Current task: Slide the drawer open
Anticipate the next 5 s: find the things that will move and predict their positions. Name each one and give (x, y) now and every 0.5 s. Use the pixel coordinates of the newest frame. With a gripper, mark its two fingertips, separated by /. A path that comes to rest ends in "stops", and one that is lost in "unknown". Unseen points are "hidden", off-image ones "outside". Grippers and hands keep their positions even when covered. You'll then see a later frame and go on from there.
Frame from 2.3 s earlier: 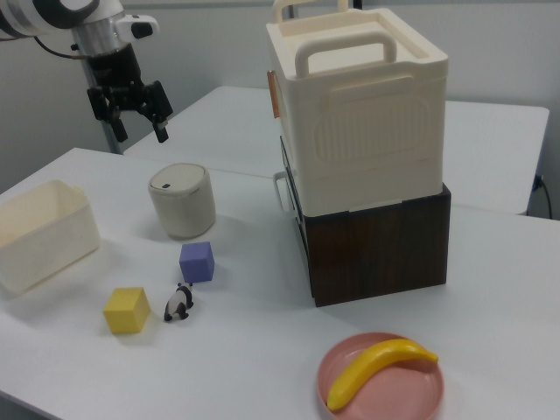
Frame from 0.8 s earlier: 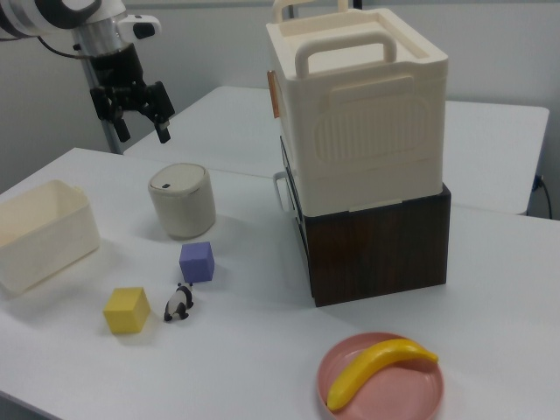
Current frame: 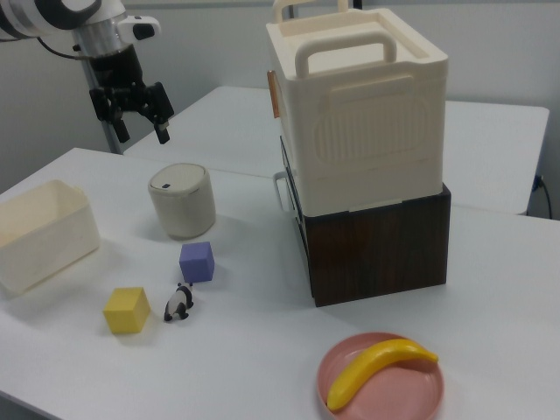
gripper: (165, 142)/(128, 141) (163, 141)/(126, 141) (168, 143)/(130, 147) (181, 162)/(145, 170) (195, 162)/(162, 179) (217, 176)/(195, 203) (241, 168)/(220, 199) (265, 174)/(247, 209) (286, 199)/(270, 231) (292, 198)/(277, 229) (292, 198)/(281, 222)

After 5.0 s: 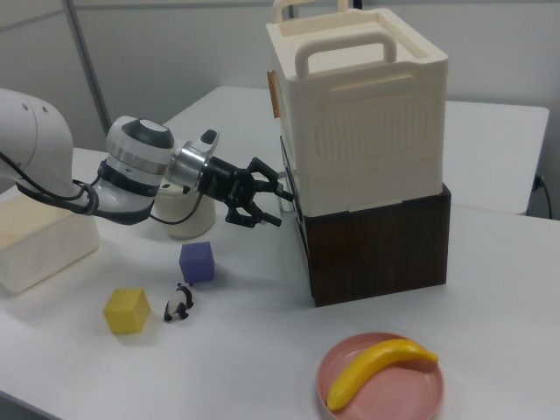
gripper: (292, 198)/(281, 221) (288, 201)/(281, 217) (283, 201)/(279, 211) (284, 202)/(280, 212) (289, 206)/(284, 215) (288, 209)/(285, 215) (288, 209)/(285, 215) (287, 208)/(284, 215) (286, 208)/(283, 214) (280, 207)/(277, 214) (275, 206)/(272, 212)

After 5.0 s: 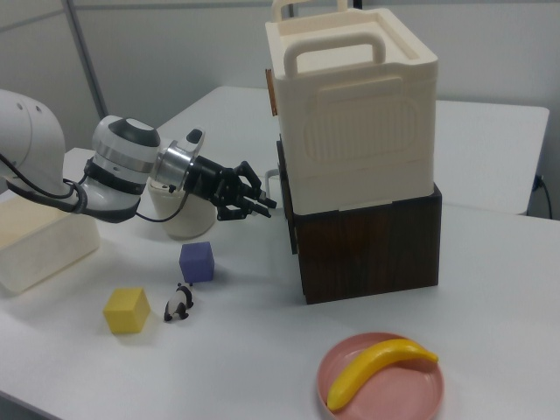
wooden drawer with metal handle: (343, 193) (336, 193) (330, 193) (323, 193) (308, 194) (296, 194) (291, 195) stops
dark wooden cabinet: (360, 219) (356, 218) (353, 218) (350, 218) (346, 218) stops
large cream box with handles: (353, 108) (349, 108) (346, 108) (343, 108) (339, 108) (336, 108) stops
gripper: (275, 206)/(272, 212) (272, 205)/(269, 212) (262, 204)/(259, 210) (252, 203)/(249, 209) (238, 202)/(235, 208) (223, 203)/(220, 209) (216, 196)/(210, 207) (212, 185)/(198, 211) (142, 172)/(118, 193) (133, 163)/(100, 167) (130, 163)/(96, 159)

